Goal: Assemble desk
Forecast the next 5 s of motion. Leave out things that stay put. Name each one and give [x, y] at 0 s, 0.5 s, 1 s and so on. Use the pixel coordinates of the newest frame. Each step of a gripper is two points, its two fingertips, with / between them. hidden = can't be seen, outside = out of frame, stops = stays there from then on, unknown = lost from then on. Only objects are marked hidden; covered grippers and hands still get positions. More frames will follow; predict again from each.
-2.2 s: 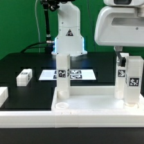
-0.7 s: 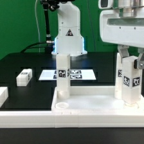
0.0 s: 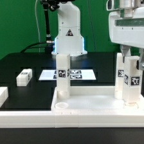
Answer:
gripper: [128, 64]/[141, 68] [115, 70]/[142, 73] [118, 64]/outside [123, 66]/[141, 65] [128, 65]/[141, 66] [134, 65]/[141, 67] [124, 66]/outside [121, 71]/outside [125, 70]/outside [126, 70]/[140, 69] [124, 70]/[132, 72]

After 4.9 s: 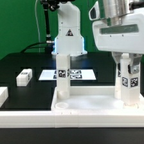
white table leg: [130, 82] [132, 82] [132, 82] [132, 82] [132, 83] [132, 83] [131, 83] [133, 84] stops
gripper: [124, 70]/[134, 72] [124, 70]/[135, 73] [120, 73]/outside [122, 74]/outside [126, 72]/[140, 71] [126, 73]/[138, 74] [126, 72]/[136, 75] [131, 72]/[135, 74] [122, 73]/outside [117, 73]/outside [126, 74]/[140, 73]

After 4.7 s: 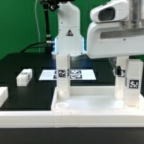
white table leg: [133, 84] [132, 84] [131, 84] [132, 84] [133, 84] [133, 84] [130, 85] [129, 85] [129, 85] [132, 85] [133, 85]
gripper: [121, 74]/outside [126, 74]/[140, 74] [128, 74]/[137, 76] [130, 73]/[143, 78] [124, 74]/outside [118, 74]/outside [123, 74]/[137, 73] [125, 73]/[136, 74] [127, 73]/[133, 75] [136, 73]/[134, 76] [137, 72]/[135, 79]

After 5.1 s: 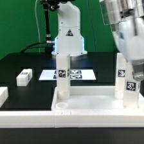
white table leg: [133, 85] [133, 85] [133, 85] [133, 86] [134, 86] [133, 86] [132, 86] [131, 86] [130, 86] stops
white tabletop: [96, 101] [96, 101] [96, 101] [96, 101] [96, 101] [96, 101] [96, 101] [96, 101] [95, 101] [95, 100] [94, 99]
gripper: [134, 72]/[137, 79] [128, 73]/outside [124, 73]/outside [129, 73]/[139, 76] [136, 73]/[135, 76] [137, 73]/[135, 77] [137, 70]/outside [112, 73]/[140, 75] [118, 74]/[134, 76] [122, 74]/[132, 76] [132, 74]/[133, 76]

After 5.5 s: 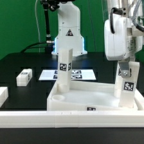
gripper: [130, 74]/[128, 76] [129, 67]/[126, 71] [108, 56]/[106, 56] [96, 55]/[98, 54] [68, 49]/[79, 46] [42, 52]/[61, 49] [10, 51]/[32, 49] [5, 65]/[26, 63] [1, 65]/[21, 64] [9, 72]/[28, 70] [9, 74]/[27, 72]

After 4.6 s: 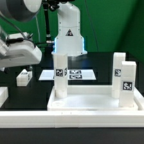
white table leg: [24, 77] [24, 77] [24, 77] [24, 77] [24, 77] [23, 67] [21, 56] [13, 51] [22, 47] [38, 47] [33, 50]
gripper: [9, 72]/[27, 70] [9, 75]/[27, 73] [11, 76]/[29, 75] [16, 77]/[28, 76] [18, 77]/[25, 76] [16, 65]/[24, 65] [13, 55]/[22, 54] [1, 40]/[12, 39] outside/[12, 40] [35, 38]/[47, 37] [30, 37]/[43, 37]

